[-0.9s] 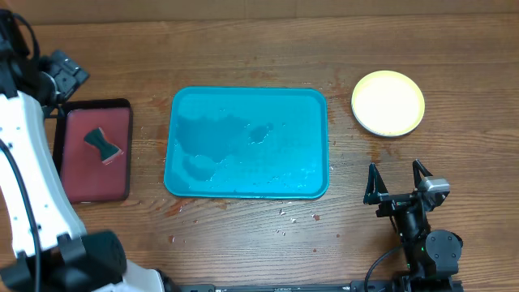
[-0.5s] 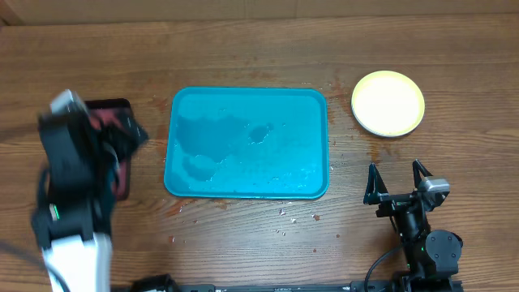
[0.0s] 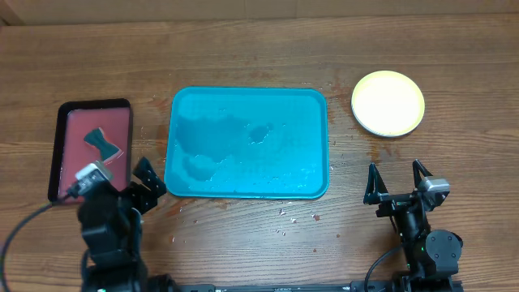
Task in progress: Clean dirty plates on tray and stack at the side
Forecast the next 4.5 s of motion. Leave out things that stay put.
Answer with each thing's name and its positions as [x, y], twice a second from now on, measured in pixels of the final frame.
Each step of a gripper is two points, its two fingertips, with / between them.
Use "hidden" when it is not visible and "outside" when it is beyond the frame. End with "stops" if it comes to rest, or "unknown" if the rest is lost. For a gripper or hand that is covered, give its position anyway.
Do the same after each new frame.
robot's left gripper: [109, 184]/[144, 160] [131, 177]/[166, 163] [136, 175]/[176, 168] [135, 174]/[178, 170] stops

